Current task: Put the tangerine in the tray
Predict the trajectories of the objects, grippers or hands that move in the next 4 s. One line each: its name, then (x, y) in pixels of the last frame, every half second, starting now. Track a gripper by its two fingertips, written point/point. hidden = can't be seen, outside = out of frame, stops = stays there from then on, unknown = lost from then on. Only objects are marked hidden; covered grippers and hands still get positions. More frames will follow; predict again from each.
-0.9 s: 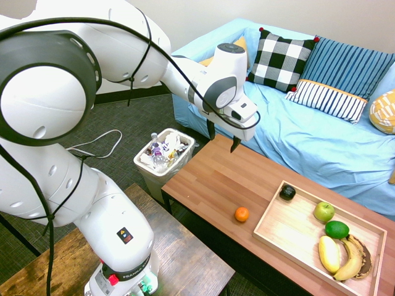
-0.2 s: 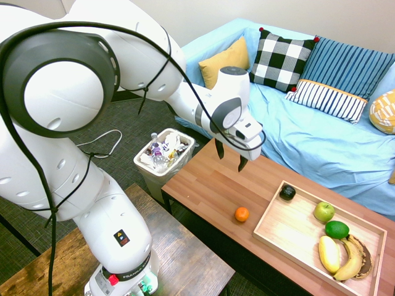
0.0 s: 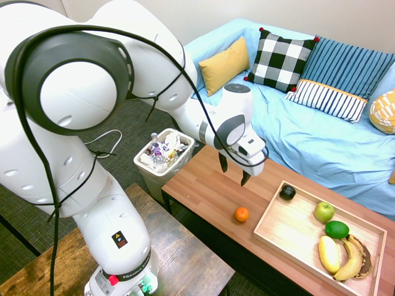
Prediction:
orange tangerine: (242, 215) (242, 215) (242, 215) (244, 212) (246, 209) (250, 206) (275, 203) (286, 218) (286, 223)
gripper: (243, 181)/(227, 169) (248, 204)/(233, 190) (249, 218)/(236, 204) (248, 222)/(236, 208) (246, 220)/(236, 209) (253, 208)/(246, 201) (283, 208)/(275, 200) (289, 223)/(282, 215) (289, 227)/(283, 219)

